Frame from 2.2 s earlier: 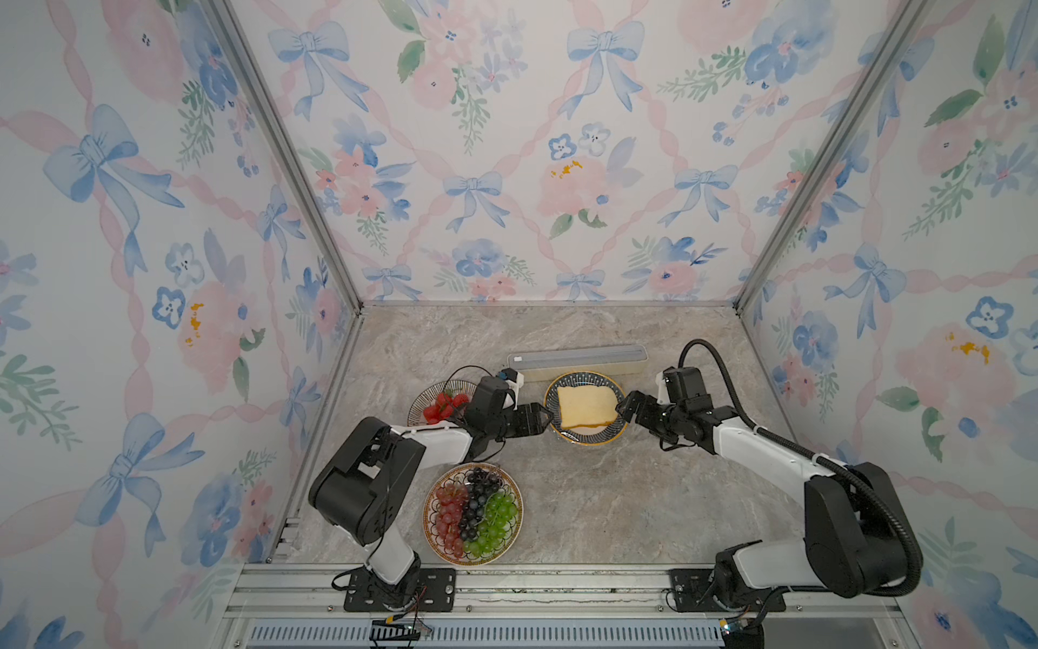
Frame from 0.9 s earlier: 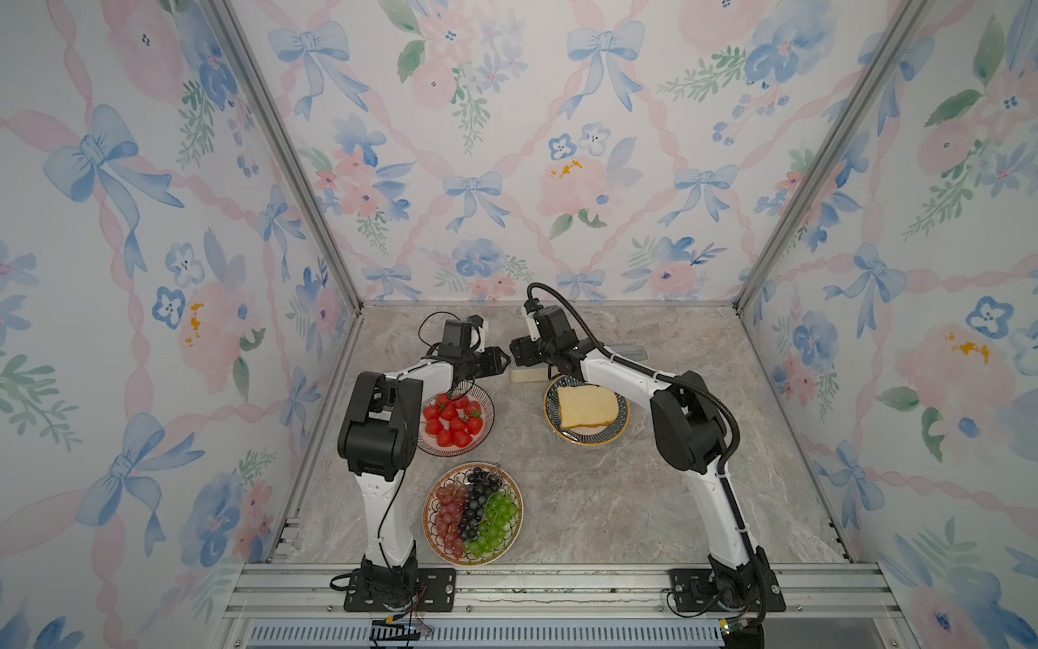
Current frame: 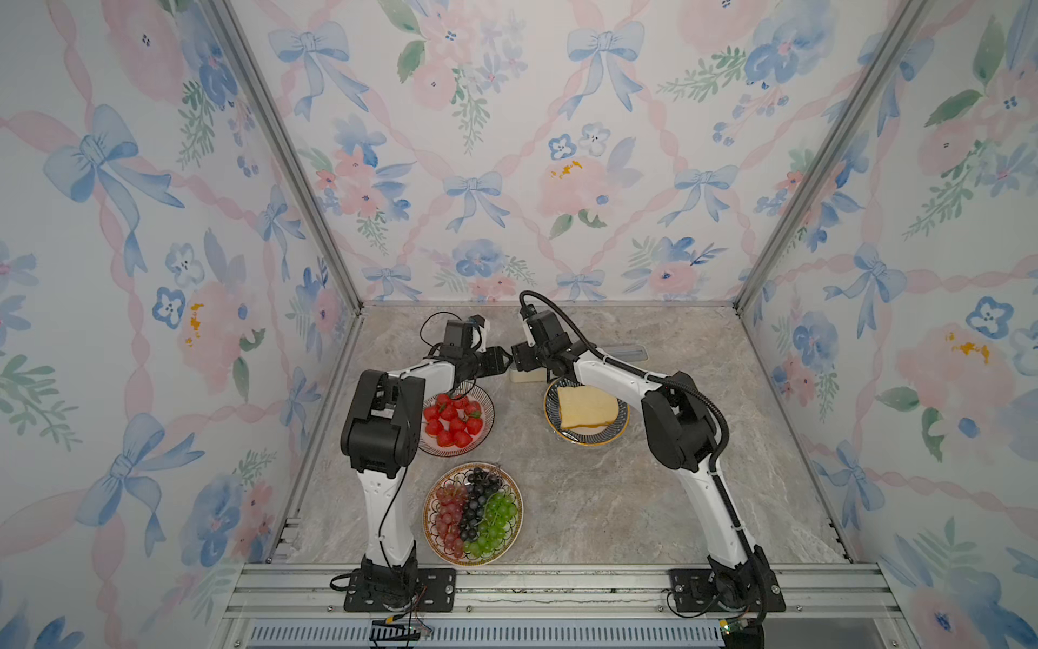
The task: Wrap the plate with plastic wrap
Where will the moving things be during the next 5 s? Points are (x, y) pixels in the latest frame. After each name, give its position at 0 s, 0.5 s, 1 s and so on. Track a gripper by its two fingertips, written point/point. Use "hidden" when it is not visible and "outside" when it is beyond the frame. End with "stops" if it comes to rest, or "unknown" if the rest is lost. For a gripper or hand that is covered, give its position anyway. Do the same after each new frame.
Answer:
robot's left gripper: (498, 363)/(512, 360) (497, 361)/(511, 358) (497, 361)/(511, 358) (496, 361)/(511, 358) (496, 360)/(512, 356) (501, 356)/(522, 351) (522, 376)/(539, 367) (507, 354)/(525, 345) (543, 369)/(562, 370) (544, 385)/(563, 385) (551, 400)/(568, 401)
robot's right gripper: (513, 353)/(538, 344) (533, 352)/(559, 342) (570, 350)/(596, 339) (613, 348)/(641, 340) (637, 346)/(670, 343) (646, 357)/(675, 370) (628, 352)/(647, 371) (634, 337)/(654, 354) (602, 356)/(625, 359) (593, 373)/(617, 377) (592, 388)/(616, 394)

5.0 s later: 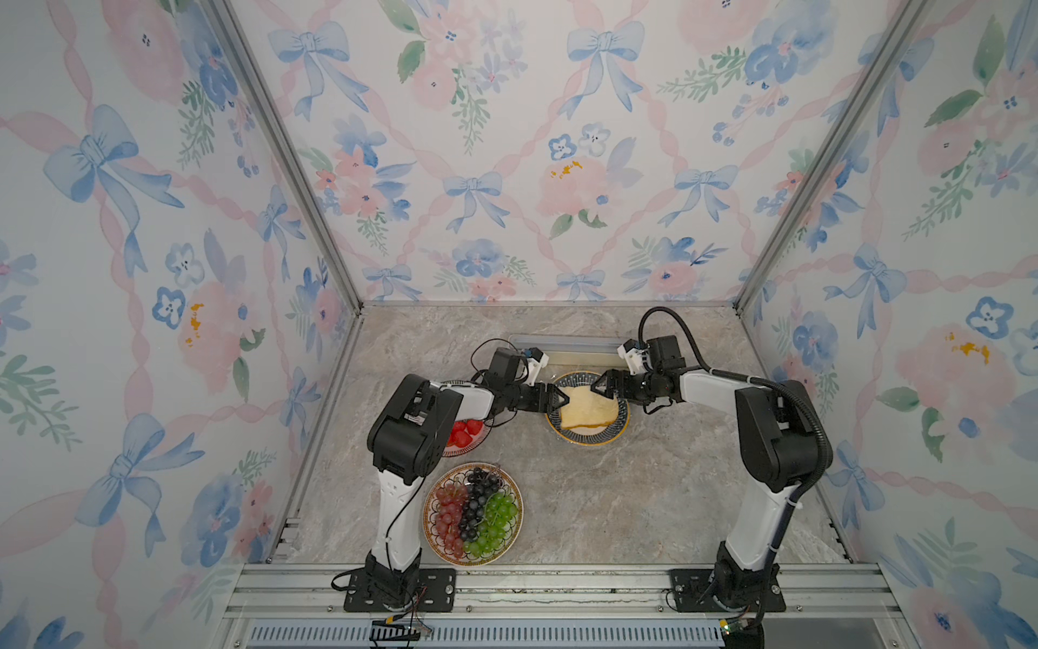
patterned plate with bread: (587, 409) (585, 414) (584, 419) (585, 420) (586, 423) (587, 426) (587, 427) (587, 427) (588, 427) (594, 427) (599, 427)
clear plastic wrap sheet: (587, 409) (585, 414) (584, 419) (585, 420) (586, 423) (587, 426) (587, 427) (587, 427) (588, 427) (594, 427) (599, 427)
robot's left gripper: (551, 400)/(568, 401) (553, 410)/(571, 409) (528, 400)/(548, 398) (542, 420)/(562, 419) (556, 408)/(576, 407) (531, 398)/(553, 398) (529, 420)/(551, 421) (538, 437)/(560, 437) (540, 443)/(562, 443) (549, 452)/(571, 453) (572, 455)/(594, 457)
robot's right gripper: (592, 388)/(616, 394) (598, 410)/(617, 420) (618, 401)/(645, 412) (594, 399)/(620, 410) (593, 423)/(619, 436) (609, 400)/(638, 406) (575, 381)/(600, 384) (576, 385)/(601, 387) (579, 400)/(605, 402) (600, 405)/(626, 415) (622, 426)/(650, 445)

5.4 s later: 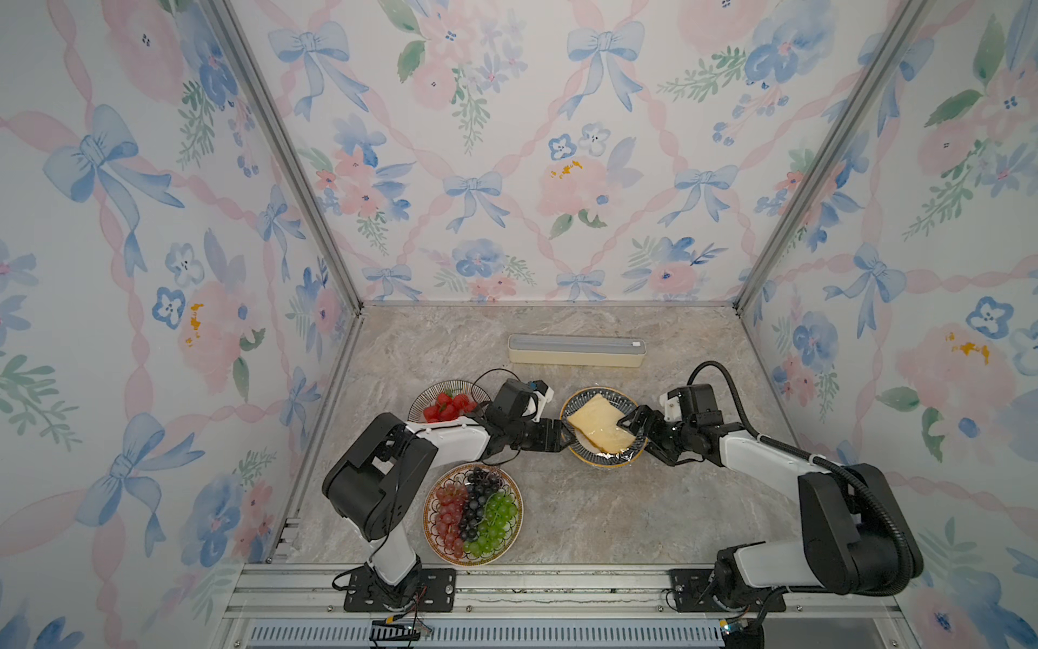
patterned plate with bread: (603, 427) (599, 425) (610, 426) (634, 429) (654, 430) (667, 428) (680, 426) stops
plate of strawberries: (451, 417) (451, 417) (451, 417) (451, 417) (451, 417) (451, 417) (451, 417) (451, 417) (462, 416) (516, 415) (551, 416)
clear plastic wrap sheet: (603, 427) (599, 425) (610, 426) (634, 429) (654, 430) (667, 428) (680, 426) stops
robot's left gripper: (553, 440)/(575, 440) (544, 425)/(566, 424) (563, 429)/(584, 429) (608, 438)/(629, 442) (539, 404)/(563, 407) (444, 417)/(471, 405) (399, 442)/(432, 417) (383, 418)/(410, 392) (411, 414)/(435, 391) (478, 415)/(505, 400) (548, 407)/(575, 397)
robot's right gripper: (618, 424)/(643, 447) (610, 417)/(633, 441) (616, 421)/(640, 444) (674, 408)/(711, 424) (608, 410)/(648, 399) (605, 427)/(636, 406) (645, 424)/(679, 406) (616, 404)/(655, 391) (613, 410)/(651, 399) (622, 412)/(661, 404) (635, 407)/(674, 410)

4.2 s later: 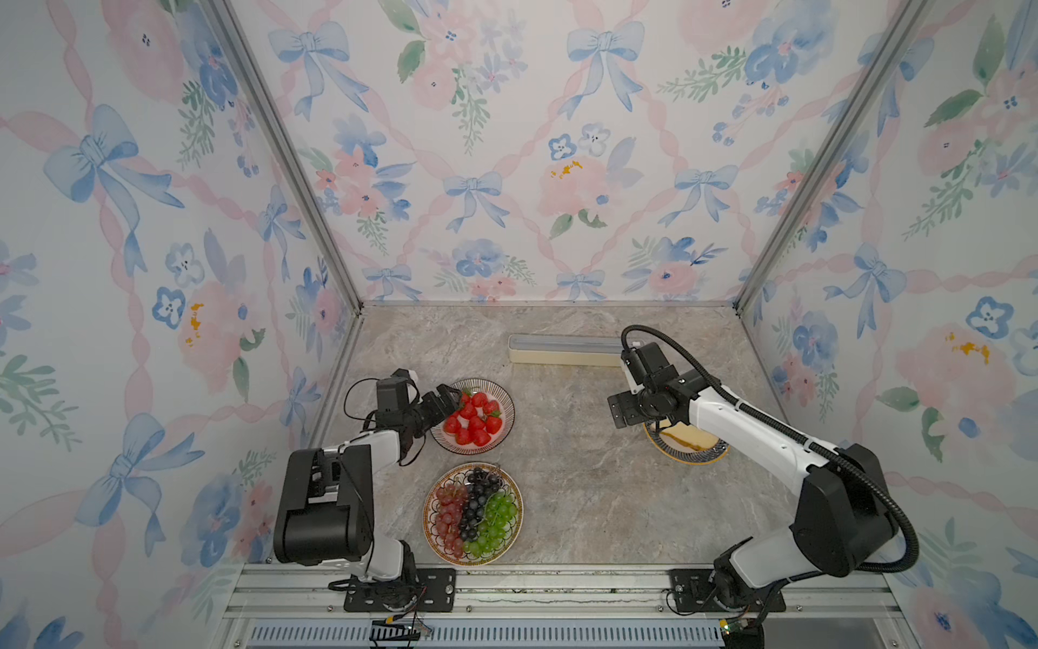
plastic wrap dispenser box: (576, 350) (576, 350) (576, 350) (576, 350) (576, 350) (578, 350) (579, 358) (579, 368) stops
plate of strawberries: (472, 415) (538, 416) (562, 416) (586, 417) stops
robot's left gripper: (436, 413)/(461, 394) (513, 410)/(541, 398) (550, 399)/(577, 390) (495, 352)/(523, 342) (493, 346)/(518, 335) (513, 347)/(537, 338) (513, 358)/(538, 350) (502, 358)/(531, 352) (516, 351)/(542, 351) (522, 356)/(543, 357) (540, 360)/(560, 363)
robot's right gripper: (615, 411)/(654, 400) (626, 410)/(666, 405) (642, 390)/(677, 397) (625, 335)/(653, 342) (617, 329)/(648, 337) (618, 333)/(645, 346) (618, 346)/(645, 359) (625, 359)/(654, 371) stops

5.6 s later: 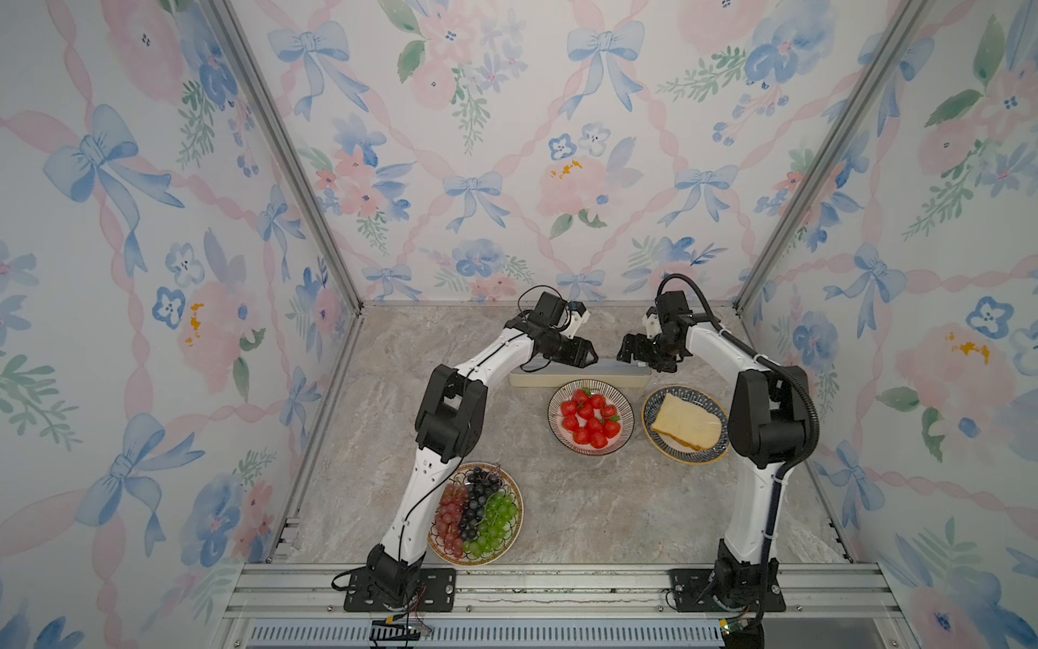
robot's left gripper: (580, 355)/(598, 359) (540, 324)/(560, 335) (528, 342)/(542, 356) (535, 347)/(547, 360) (542, 352)/(549, 359) stops
robot's right gripper: (618, 358)/(649, 366) (626, 349)/(659, 354) (633, 349)/(665, 347) (632, 351)/(665, 349) (626, 352)/(657, 346) (599, 354)/(620, 334) (560, 365)/(571, 343) (563, 362)/(570, 350) (582, 359)/(587, 350) (607, 358)/(612, 350) (621, 356)/(621, 356)

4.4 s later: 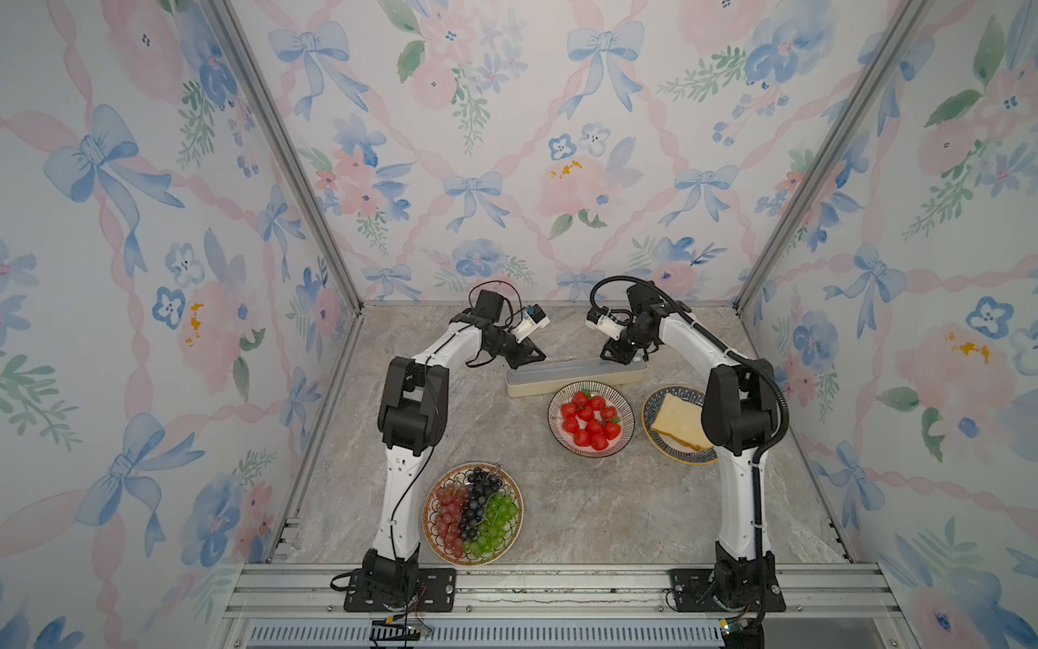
plastic wrap dispenser box: (576, 375) (576, 375) (573, 367) (582, 355) (591, 342) (595, 334) (594, 334) (592, 337) stops
clear plastic wrap sheet: hidden hidden (581, 357) (588, 340) (595, 321) (599, 306) stops
robot's left gripper: (545, 357)/(545, 358) (544, 356)/(545, 357) (545, 348)/(546, 348) (547, 334)/(547, 334) (552, 308)/(552, 309) (554, 283)/(555, 284) (553, 282)/(554, 283) (552, 280)/(553, 281) stops
robot's right gripper: (603, 358)/(609, 350) (619, 357)/(621, 354) (625, 352)/(626, 352) (631, 332)/(631, 332) (647, 308)/(648, 307) (656, 289)/(657, 289) (656, 287)/(657, 286) (656, 287)/(657, 286) (656, 284)/(657, 284) (658, 278)/(659, 277) (657, 273)/(658, 272)

